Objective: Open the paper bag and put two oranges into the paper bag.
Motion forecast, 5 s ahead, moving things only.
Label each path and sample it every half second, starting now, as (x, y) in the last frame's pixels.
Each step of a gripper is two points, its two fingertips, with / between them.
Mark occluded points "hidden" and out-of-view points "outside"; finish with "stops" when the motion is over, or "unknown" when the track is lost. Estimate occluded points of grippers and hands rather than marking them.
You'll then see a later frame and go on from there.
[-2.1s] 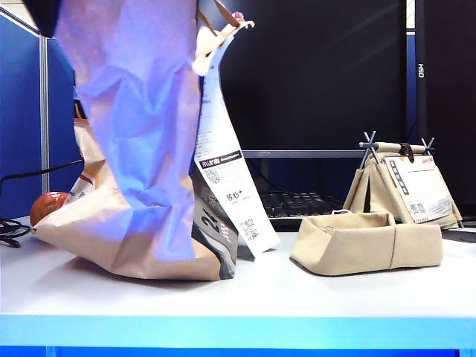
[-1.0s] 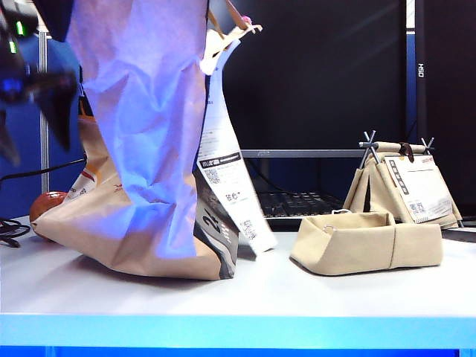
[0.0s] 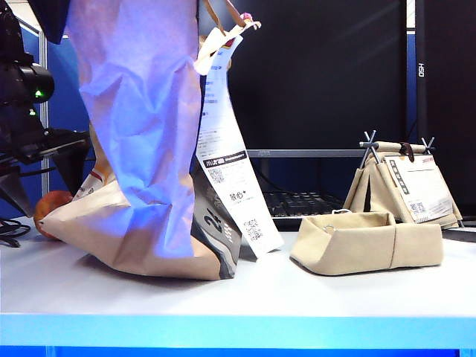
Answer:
brown paper bag with receipt: (144, 144) (144, 144) (152, 143) (162, 143) (163, 143) (166, 143) (168, 143) stops
orange: (59, 215) (71, 211) (79, 212) (81, 216) (72, 218) (87, 218) (92, 218) (90, 203) (70, 128) hidden hidden
left gripper: (31, 216)/(76, 196) (50, 213)/(59, 207) (51, 210)/(78, 201) (57, 211)/(102, 197) (39, 224)/(91, 206) (59, 234)/(105, 208) (71, 236)/(113, 209) (71, 213)/(113, 194) (45, 136)/(94, 122) outside outside
right gripper: (54, 43)/(59, 43) (54, 43)/(59, 43) (55, 43)/(60, 43) (55, 44)/(60, 44) (54, 44)/(59, 44) (54, 43)/(59, 43) (55, 44)/(60, 44) (58, 46)/(63, 46) (63, 48)/(69, 48) stops

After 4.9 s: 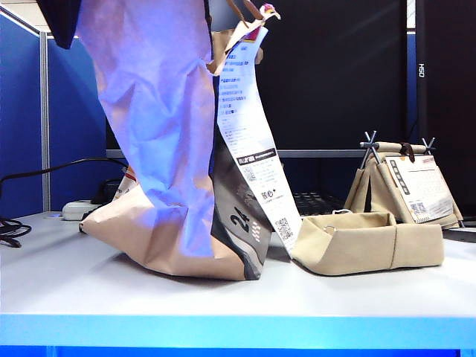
brown paper bag with receipt: (171, 141) (168, 141) (167, 141) (167, 141) (168, 141) (173, 139) (180, 138) (157, 141) (148, 141) stops
right gripper: (64, 48)/(70, 48) (58, 46)/(64, 46) (57, 45)/(62, 45) (57, 45)/(62, 45) (60, 46)/(66, 46) (70, 49)/(75, 49) (88, 47)/(94, 47) outside outside outside outside

